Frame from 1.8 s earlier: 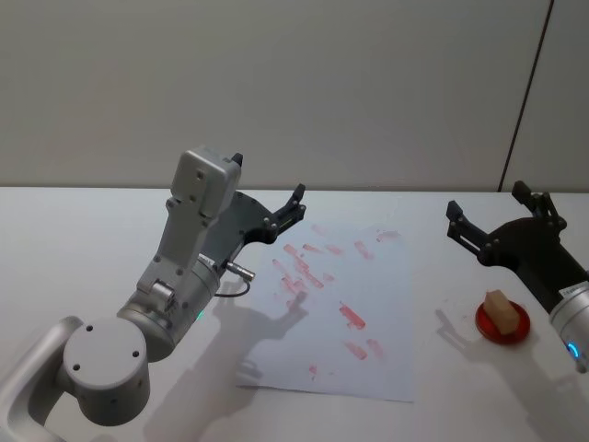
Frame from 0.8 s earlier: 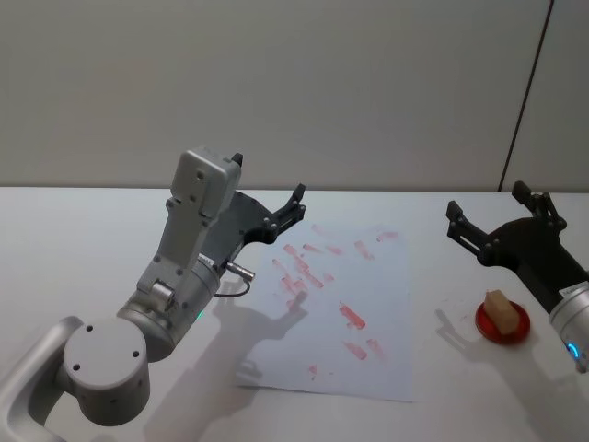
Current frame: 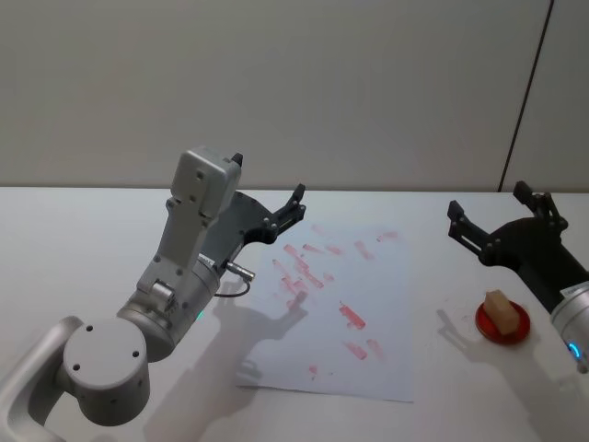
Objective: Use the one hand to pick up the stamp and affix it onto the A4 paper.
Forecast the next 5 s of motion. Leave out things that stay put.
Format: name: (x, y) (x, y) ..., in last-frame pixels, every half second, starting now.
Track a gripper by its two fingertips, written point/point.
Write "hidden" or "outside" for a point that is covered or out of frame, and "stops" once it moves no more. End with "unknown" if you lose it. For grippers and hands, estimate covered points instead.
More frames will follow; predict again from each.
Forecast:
wooden block stamp: (502, 312) (502, 312) (502, 312) (502, 312) (502, 312) (502, 312) (506, 311) (509, 313) (510, 313) (479, 289) (442, 259)
robot's right gripper: (452, 212)/(513, 193) (482, 225)/(546, 209) (498, 269)/(561, 255) (503, 304)/(565, 289) (492, 317)/(551, 300) (487, 319)/(545, 301) (492, 316)/(532, 302) (504, 313)/(520, 307) (506, 312)/(518, 308) (496, 284)/(509, 280) (454, 238)/(466, 234)

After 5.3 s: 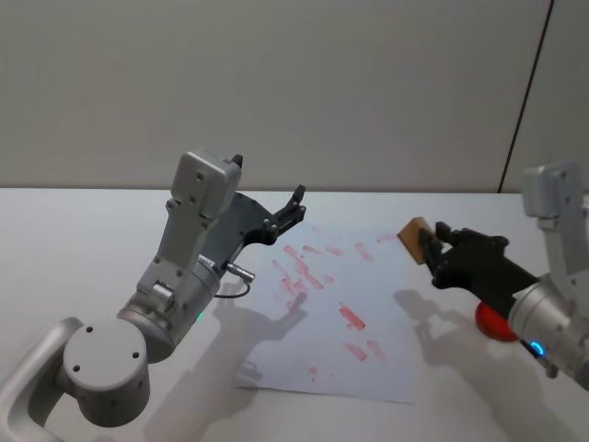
wooden block stamp: (419, 240) (381, 274) (364, 312) (360, 331) (354, 330) (360, 283) (390, 252) (455, 254) (500, 269) (511, 287) (511, 300)
white paper with red marks: (329, 307) (329, 307) (329, 307) (325, 309) (320, 310) (317, 302) (315, 297) stops
robot's right gripper: (422, 238)/(434, 233) (381, 271)/(391, 263) (363, 315)/(371, 305) (358, 336)/(365, 325) (353, 336)/(359, 325) (345, 289)/(353, 280) (384, 246)/(394, 237) (460, 251)/(471, 243) (501, 266)/(513, 259) (510, 285)/(521, 279) (506, 294)/(517, 287)

